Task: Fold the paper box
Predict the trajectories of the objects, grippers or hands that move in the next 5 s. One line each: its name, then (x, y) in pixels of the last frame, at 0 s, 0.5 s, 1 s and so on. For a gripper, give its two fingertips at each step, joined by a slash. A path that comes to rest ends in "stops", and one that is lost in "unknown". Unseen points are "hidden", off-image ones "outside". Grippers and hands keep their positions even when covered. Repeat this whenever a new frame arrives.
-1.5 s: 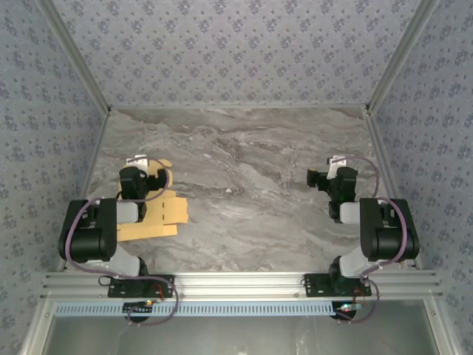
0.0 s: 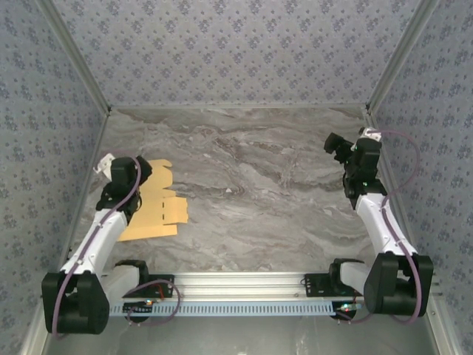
yellow paper box: (148, 200) (180, 192) (211, 184) (243, 177) (243, 177) (252, 184) (267, 193) (270, 193) (271, 195) (267, 189) (258, 179)
robot's left gripper: (119, 182)/(139, 163) (145, 210)/(164, 192) (227, 183)/(244, 169) (219, 175)/(237, 163) (199, 177)/(218, 170) (227, 193)/(244, 188) (234, 210)/(249, 207) (243, 207)/(251, 204) (248, 207)/(251, 206) (248, 205)/(248, 205) (243, 187)/(243, 187)
robot's right gripper: (334, 136)/(358, 148) (284, 160)/(309, 162) (294, 158)/(320, 164) (297, 166)/(316, 175) (281, 172)/(295, 194) (275, 178)/(284, 201) (296, 165)/(304, 187) (298, 165)/(306, 187) (296, 168)/(305, 189) (295, 167)/(304, 187) (298, 159)/(306, 178)

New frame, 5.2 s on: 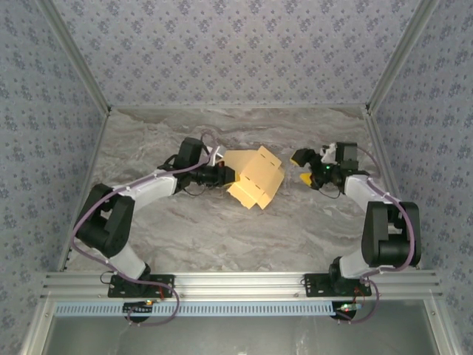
yellow paper box: (254, 175) (246, 173) (238, 172) (236, 172) (238, 172) (248, 177) (269, 189) (267, 195) (267, 198) (267, 200) (269, 201)
robot's left gripper: (239, 179)/(239, 179) (226, 169)/(226, 169) (221, 167)/(221, 167) (219, 168)/(221, 165) (197, 151)/(210, 146) (201, 161)/(215, 157) (224, 174)/(238, 191) (234, 171)/(248, 194) (241, 167)/(251, 182) (240, 165)/(253, 184) (245, 168)/(253, 179)
robot's right gripper: (290, 159)/(300, 175) (265, 188)/(283, 166) (254, 200)/(262, 176) (255, 176)/(258, 171) (270, 149)/(270, 148) (288, 153)/(288, 153) (286, 158)/(286, 157) (279, 164)/(279, 164) (277, 167)/(277, 167) (281, 169)/(282, 168) (283, 170)/(283, 169)

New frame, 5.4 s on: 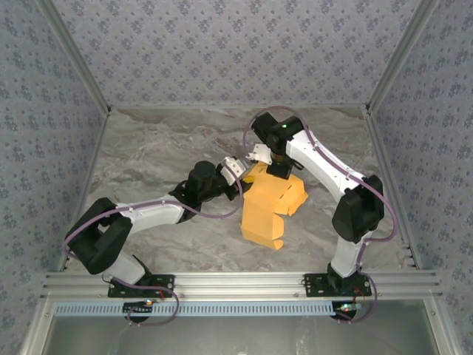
yellow paper box: (271, 203) (268, 206) (257, 203) (248, 195) (251, 187) (249, 188) (247, 188) (249, 190) (247, 192) (250, 199) (251, 198)
robot's left gripper: (246, 168)/(253, 177) (249, 173)/(249, 173) (232, 172)/(232, 172) (217, 176)/(217, 176) (215, 172)/(215, 172) (213, 173)/(213, 173) (214, 175)/(214, 175) (216, 175)/(216, 175) (216, 175)/(216, 175) (221, 180)/(221, 181) (223, 178)/(223, 178)
robot's right gripper: (283, 170)/(283, 170) (279, 173)/(282, 166) (278, 180)/(283, 170) (263, 169)/(274, 162) (228, 186)/(242, 183) (215, 182)/(229, 181) (225, 188)/(239, 188) (217, 191)/(233, 186) (225, 187)/(241, 184) (245, 180)/(253, 183) (247, 153)/(258, 176)

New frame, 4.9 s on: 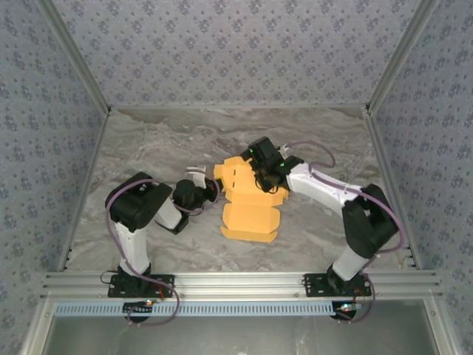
yellow paper box: (251, 198) (252, 196) (259, 192) (260, 186) (253, 177) (254, 177) (253, 175) (249, 171) (246, 170) stops
robot's left gripper: (222, 178)/(222, 178) (221, 177)/(221, 177) (219, 176)/(222, 177) (207, 175)/(216, 178) (183, 177)/(195, 176) (204, 177)/(214, 178) (218, 180)/(225, 183) (213, 176)/(221, 180) (200, 178)/(211, 182) (208, 173)/(217, 177) (216, 170)/(223, 174)
robot's right gripper: (248, 157)/(262, 179) (246, 152)/(249, 165) (247, 160)/(247, 162) (240, 161)/(241, 162) (236, 157)/(236, 157) (236, 162)/(236, 162) (237, 161)/(237, 161) (232, 156)/(232, 156) stops

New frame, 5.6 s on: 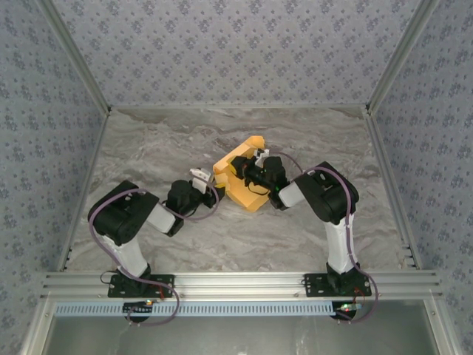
yellow paper box: (245, 174) (244, 176) (247, 181) (245, 185) (243, 187) (242, 189) (243, 203) (246, 203) (245, 202) (244, 201) (244, 198)
robot's left gripper: (215, 178)/(225, 184) (217, 176)/(224, 180) (217, 171)/(226, 174) (217, 168)/(224, 169) (217, 167)/(220, 168) (221, 167)/(223, 168) (230, 176)/(231, 177) (229, 176)/(233, 180) (218, 183)/(225, 188) (222, 173)/(228, 177) (221, 177)/(229, 183)
robot's right gripper: (228, 161)/(228, 161) (230, 163)/(230, 164) (231, 165)/(231, 165) (230, 166)/(230, 167) (232, 169)/(234, 180) (261, 143)/(279, 151) (254, 167)/(272, 160) (237, 178)/(252, 169) (237, 177)/(249, 172) (240, 180)/(252, 178) (245, 178)/(257, 177)

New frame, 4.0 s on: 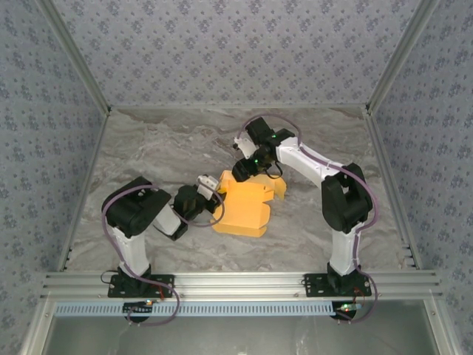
yellow paper box: (245, 202) (244, 201) (244, 198) (246, 194) (244, 194) (244, 197) (241, 204) (232, 211) (226, 213) (226, 212) (230, 214)
robot's left gripper: (218, 183)/(225, 188) (222, 173)/(228, 177) (221, 177)/(229, 183) (224, 151)/(234, 161) (229, 159)/(237, 170) (226, 184)/(234, 194) (212, 180)/(221, 190) (217, 179)/(225, 189) (225, 185)/(228, 190) (230, 183)/(234, 188) (232, 185)/(233, 186)
robot's right gripper: (237, 177)/(248, 172) (240, 181)/(252, 179) (245, 178)/(257, 177) (251, 171)/(262, 171) (250, 172)/(260, 172) (247, 177)/(257, 176) (243, 183)/(252, 182) (236, 189)/(245, 188) stops

